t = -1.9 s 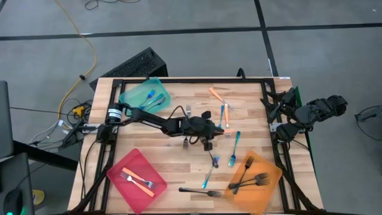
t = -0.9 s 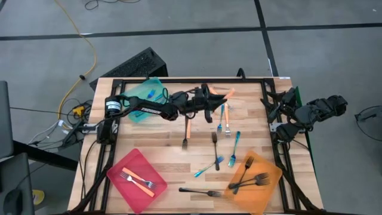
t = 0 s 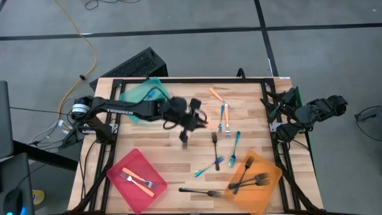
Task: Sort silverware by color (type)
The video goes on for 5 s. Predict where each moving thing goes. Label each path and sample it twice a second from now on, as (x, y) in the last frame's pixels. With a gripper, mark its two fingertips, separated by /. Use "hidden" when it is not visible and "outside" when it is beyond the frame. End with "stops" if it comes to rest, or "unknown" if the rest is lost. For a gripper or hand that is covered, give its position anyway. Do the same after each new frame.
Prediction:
orange-handled fork: (202, 124) (186, 137) hidden hidden hidden (139, 184) stops
robot's left gripper: (207, 124)/(206, 126) (190, 139)/(189, 140) (165, 147)/(164, 148) (145, 150)/(144, 152) (131, 158)/(130, 160) (136, 175)/(136, 177) (141, 185)/(140, 187) (141, 190)/(140, 192) (140, 192)/(139, 193) (138, 190)/(138, 191) (142, 188)/(141, 189)

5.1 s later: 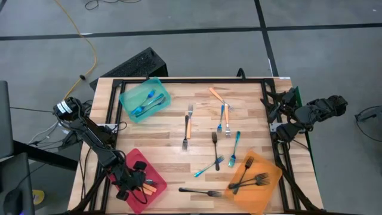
orange-handled fork: (140, 182) (140, 181) (140, 180) (141, 179) (141, 176) (140, 174) stops
robot's left gripper: (142, 188)/(141, 190) (140, 187)/(139, 188) (137, 185)/(136, 186) (138, 183)/(138, 184) (140, 180)/(139, 181) (144, 183)/(144, 184) (142, 183)/(142, 185) (144, 185)/(143, 187) (146, 185)/(145, 186) (146, 185)/(144, 188) (144, 184)/(141, 188)

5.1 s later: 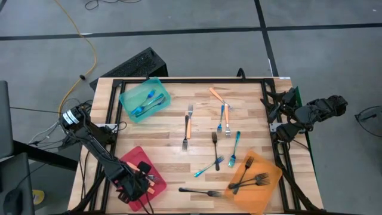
robot's left gripper: (144, 183)/(141, 188) (142, 183)/(140, 187) (143, 180)/(141, 184) (145, 165)/(145, 170) (157, 118)/(160, 122) (183, 115)/(185, 119) (203, 118)/(205, 122) (218, 117)/(220, 121) (232, 138)/(232, 143) (235, 144)/(234, 148) (213, 131)/(212, 136)

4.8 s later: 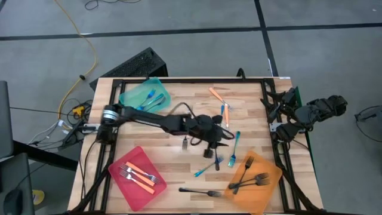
large iridescent blue fork: (235, 149) (235, 149) (235, 149) (235, 149) (235, 149) (235, 149) (234, 149) (232, 147) (231, 147) (226, 139) (214, 128)
robot's left gripper: (229, 140)/(228, 144) (186, 115)/(186, 121) (169, 108)/(171, 113) (169, 110)/(171, 115) (168, 112)/(169, 116) (168, 112)/(169, 117) (168, 112)/(169, 117) (168, 112)/(169, 117) (168, 112)/(169, 117) (168, 112)/(169, 117) (171, 110)/(172, 114)
robot's right gripper: (261, 99)/(266, 92) (259, 100)/(264, 94) (243, 108)/(250, 103) (234, 125)/(241, 122) (230, 141)/(229, 133) (238, 151)/(232, 144) (237, 148)/(233, 143) (237, 147)/(234, 144) (236, 146)/(236, 145) (230, 139)/(230, 139) (203, 124)/(203, 124)

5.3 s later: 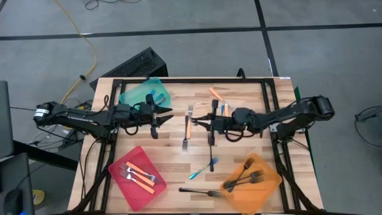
large iridescent blue fork: (207, 122) (196, 128) (193, 131) (195, 131) (196, 123) (195, 124) (194, 125) (193, 125) (193, 124) (193, 124) (189, 119)
robot's left gripper: (173, 110)/(174, 115) (174, 115)/(174, 121) (180, 119)/(180, 127) (180, 120)/(180, 128) (180, 121)/(179, 130) (179, 119)/(179, 127) (181, 120)/(181, 128) (181, 120)/(181, 129) (181, 118)/(181, 126) (183, 118)/(183, 126) (183, 122)/(183, 122)
robot's right gripper: (192, 120)/(192, 119) (181, 127)/(181, 126) (177, 130)/(177, 129) (180, 131)/(180, 130) (182, 122)/(183, 121) (181, 123)/(181, 122) stops

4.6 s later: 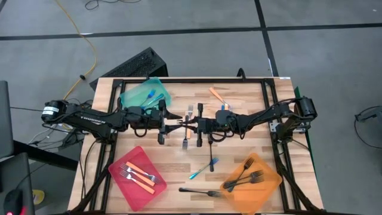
large iridescent blue fork: (193, 124) (188, 118) (183, 112) (178, 106) (165, 85) (151, 81) (144, 86) (141, 91) (138, 96) (137, 100) (138, 102)
robot's left gripper: (183, 118)/(183, 125) (183, 122)/(183, 122) (182, 118)/(182, 118) (179, 107)/(179, 107) (168, 92)/(168, 92) (152, 78)/(152, 78) (149, 88)/(149, 88) (142, 89)/(142, 89) (140, 92)/(140, 92) (141, 98)/(141, 98) (143, 99)/(143, 99)
robot's right gripper: (180, 125)/(180, 124) (180, 125)/(180, 123) (181, 123)/(181, 120) (183, 128)/(184, 122) (184, 128)/(185, 123) (185, 129)/(186, 123) (185, 129)/(186, 123) (186, 129)/(187, 123) (186, 129)/(187, 123) (187, 126)/(187, 121) (187, 125)/(187, 120)

